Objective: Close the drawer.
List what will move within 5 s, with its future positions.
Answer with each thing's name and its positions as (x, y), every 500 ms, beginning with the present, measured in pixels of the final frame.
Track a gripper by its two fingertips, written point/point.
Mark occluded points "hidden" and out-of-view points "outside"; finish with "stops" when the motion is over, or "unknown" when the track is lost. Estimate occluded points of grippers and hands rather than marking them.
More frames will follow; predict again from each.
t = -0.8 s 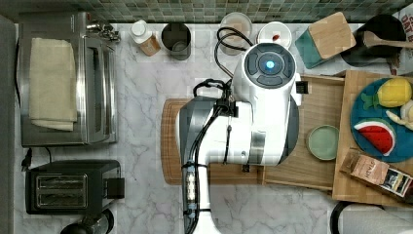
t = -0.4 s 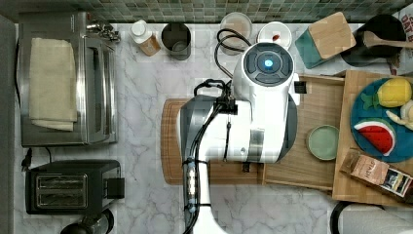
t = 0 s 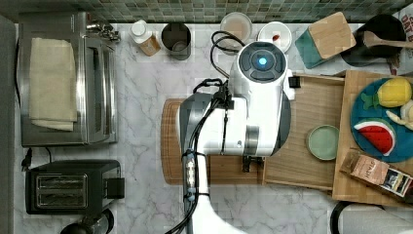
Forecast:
wooden drawer with black handle: (305, 131) (305, 131) (305, 131) (305, 131) (305, 131) (305, 131) (305, 131) (305, 131) (311, 131) (325, 133) (348, 135)
gripper: (243, 108)/(238, 104) (235, 104)/(229, 101) (223, 95)/(217, 94) (219, 108)/(214, 107) (222, 123)/(216, 122) (223, 117)/(218, 117) (226, 119)/(221, 119) (234, 126)/(229, 125) (248, 126)/(243, 125) (264, 128)/(259, 129) (290, 133)/(285, 133)

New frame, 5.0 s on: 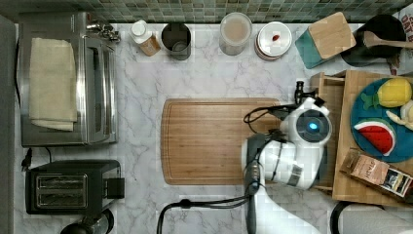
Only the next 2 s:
wooden drawer with black handle: (348, 135) (368, 137) (372, 137) stops
gripper: (290, 133)/(285, 133) (314, 134)/(309, 134) stops

